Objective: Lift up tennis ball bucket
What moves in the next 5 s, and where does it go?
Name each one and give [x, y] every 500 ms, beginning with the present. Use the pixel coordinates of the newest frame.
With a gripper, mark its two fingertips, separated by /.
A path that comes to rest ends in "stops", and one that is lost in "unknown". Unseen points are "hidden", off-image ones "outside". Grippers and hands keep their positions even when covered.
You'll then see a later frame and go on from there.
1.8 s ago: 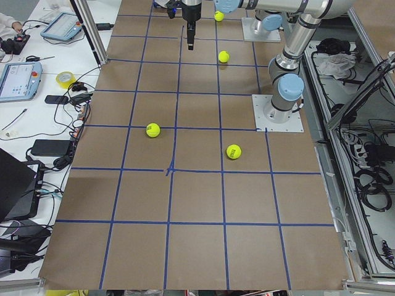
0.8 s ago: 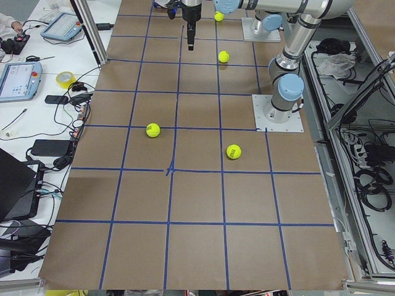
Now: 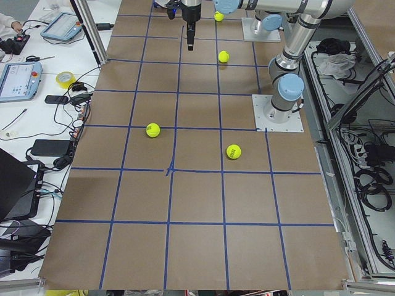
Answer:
white and blue tennis ball can: hidden hidden hidden hidden hidden hidden hidden hidden [162, 5] [161, 20] [161, 34]
robot's left gripper: [191, 51]/[191, 40] [190, 52]/[191, 40] [190, 52]/[191, 40] [190, 52]/[191, 40] [191, 52]/[191, 40] [191, 52]/[192, 40] [191, 52]/[192, 40] [191, 52]/[191, 40] [191, 52]/[192, 40] [190, 56]/[190, 44] [187, 60]/[188, 47]
robot's right gripper: outside outside outside outside [167, 5]/outside [168, 9]/[169, 2] [168, 8]/[169, 2] [165, 5]/outside [159, 12]/[162, 6] [156, 30]/[161, 24] [160, 45]/[161, 38]

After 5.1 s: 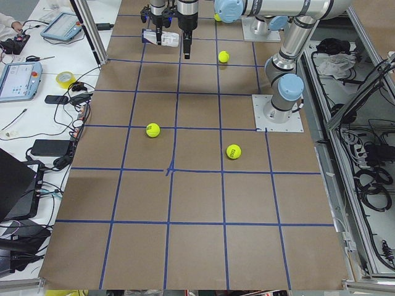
white and blue tennis ball can: [161, 38] [157, 48] [155, 56] [155, 62] [154, 69] stops
robot's left gripper: [187, 60]/[188, 48] [187, 61]/[188, 48] [187, 61]/[188, 48] [187, 61]/[188, 48] [187, 62]/[188, 49] [188, 62]/[188, 49] [187, 62]/[188, 49] [176, 65]/[176, 50] [160, 74]/[161, 58] [153, 82]/[152, 66] [151, 84]/[150, 68]
robot's right gripper: [161, 47]/[160, 40] [162, 55]/[155, 48] [160, 67]/[149, 62] [160, 70]/[149, 67] [162, 74]/[149, 71] [163, 68]/[148, 65] [157, 41]/[142, 35] [159, 11]/outside outside outside outside

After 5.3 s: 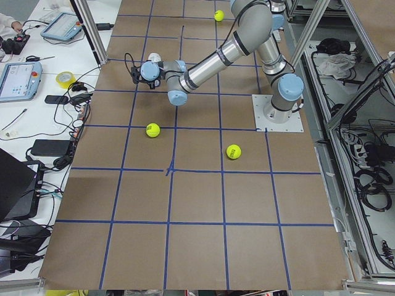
white and blue tennis ball can: [154, 70] [154, 69] [153, 69] [151, 68] [149, 66] [148, 65] [150, 67] [152, 67] stops
robot's left gripper: [152, 83]/[150, 68] [154, 81]/[151, 66] [155, 79]/[153, 69] [153, 74]/[153, 72] [147, 68]/[147, 66] [146, 57]/[146, 57] [149, 56]/[149, 56] [153, 55]/[153, 55] [155, 55]/[155, 55] [157, 56]/[157, 56] [156, 57]/[159, 53]

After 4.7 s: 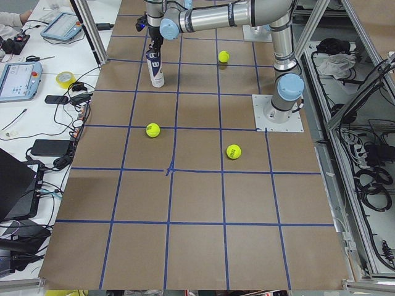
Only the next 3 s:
robot's left gripper: [157, 57]/[158, 56] [154, 55]/[160, 47] [156, 44]/[162, 34] [166, 41]/[170, 30] [176, 46]/[179, 35] [181, 52]/[183, 38] [180, 55]/[182, 42]

